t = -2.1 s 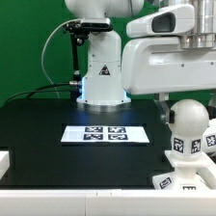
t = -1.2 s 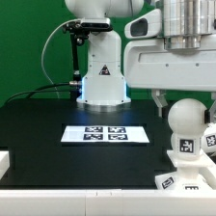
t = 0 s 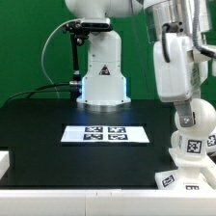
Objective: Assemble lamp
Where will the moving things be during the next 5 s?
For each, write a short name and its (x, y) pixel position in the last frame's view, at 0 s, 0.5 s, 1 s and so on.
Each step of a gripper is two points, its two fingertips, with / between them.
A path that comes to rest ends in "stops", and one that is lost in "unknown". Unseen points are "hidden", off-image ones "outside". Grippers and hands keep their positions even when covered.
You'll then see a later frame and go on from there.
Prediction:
white lamp bulb: (195, 126) (198, 125) (191, 125) (186, 126) stops
white lamp base: (188, 179) (189, 177) (185, 177) (181, 178) stops
gripper: (194, 114)/(190, 123) (203, 112)/(194, 121) (204, 112)/(195, 122) (193, 90)/(208, 94) (194, 82)/outside (187, 77)/(211, 75) (184, 79)/(208, 77) (153, 104)/(174, 100) (146, 105)/(167, 102) (143, 120)/(158, 122) (145, 122)/(159, 125)

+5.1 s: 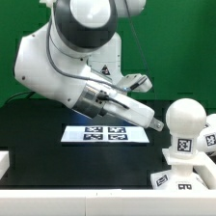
white lamp shade: (199, 137) (199, 137) (199, 137) (201, 137) (197, 128) (193, 103) (192, 106) (182, 74) (178, 63) (171, 62) (164, 61)
gripper: (148, 124)/(161, 128) (153, 130)/(165, 136) (163, 136)/(176, 145) (169, 137)/(182, 146) (175, 137)/(178, 138) (165, 101)/(167, 102) (166, 99)/(167, 99) (150, 46)/(152, 46) (155, 49)/(157, 49) (146, 34)/(149, 34) (146, 38)/(148, 38)

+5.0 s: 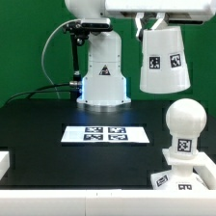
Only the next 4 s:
white lamp bulb: (186, 126) (189, 127) (189, 127) (189, 127) (194, 126) (194, 125) (188, 125) (183, 125) (181, 126)
white lamp base: (181, 178) (184, 179) (185, 179) (185, 179) (188, 178) (187, 176) (183, 176) (178, 177) (176, 177)
white lamp shade: (164, 61) (178, 64) (186, 68) (192, 72) (204, 84) (200, 103) (191, 115) (182, 128) (179, 133)
gripper: (146, 38)/(148, 38) (159, 39)/(162, 39) (162, 39)/(165, 39) (174, 42)/(177, 42) (183, 54)/(187, 54) (180, 77)/(184, 78) (177, 76)/(203, 78) (146, 71)/(195, 69) (150, 71)/(199, 69)

